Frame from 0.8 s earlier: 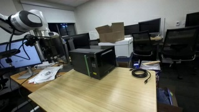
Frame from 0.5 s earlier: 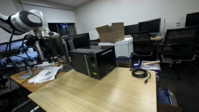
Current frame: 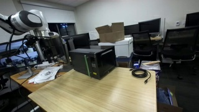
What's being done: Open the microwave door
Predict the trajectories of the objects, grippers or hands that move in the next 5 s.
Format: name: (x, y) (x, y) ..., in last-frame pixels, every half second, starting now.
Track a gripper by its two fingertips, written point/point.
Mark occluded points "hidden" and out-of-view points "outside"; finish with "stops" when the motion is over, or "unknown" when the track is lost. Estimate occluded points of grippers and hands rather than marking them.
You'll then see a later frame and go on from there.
black microwave door: (80, 63) (80, 63) (80, 63) (80, 63) (80, 63) (80, 63) (80, 63) (78, 65) (72, 67) (70, 68) (70, 68)
black robot gripper: (50, 62)/(59, 60) (59, 63)/(66, 61) (67, 64)/(74, 63) (77, 65)/(85, 63) (83, 65)/(89, 64) (85, 65)/(90, 63) (86, 64)/(89, 63) (78, 67)/(80, 66) (60, 75)/(64, 74) (49, 71)/(55, 70) (53, 56)/(59, 54)

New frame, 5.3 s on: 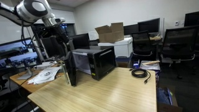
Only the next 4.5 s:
black microwave door: (70, 68) (70, 68) (69, 68) (65, 69) (61, 69) (59, 69) (58, 69) (58, 69) stops
black robot gripper: (64, 44)/(68, 42) (69, 53)/(72, 52) (72, 61)/(74, 60) (68, 61)/(71, 60) (65, 60)/(67, 60) (62, 60)/(65, 60) (57, 60)/(59, 60) (50, 60)/(52, 60) (47, 61)/(49, 60) (55, 59)/(58, 58)

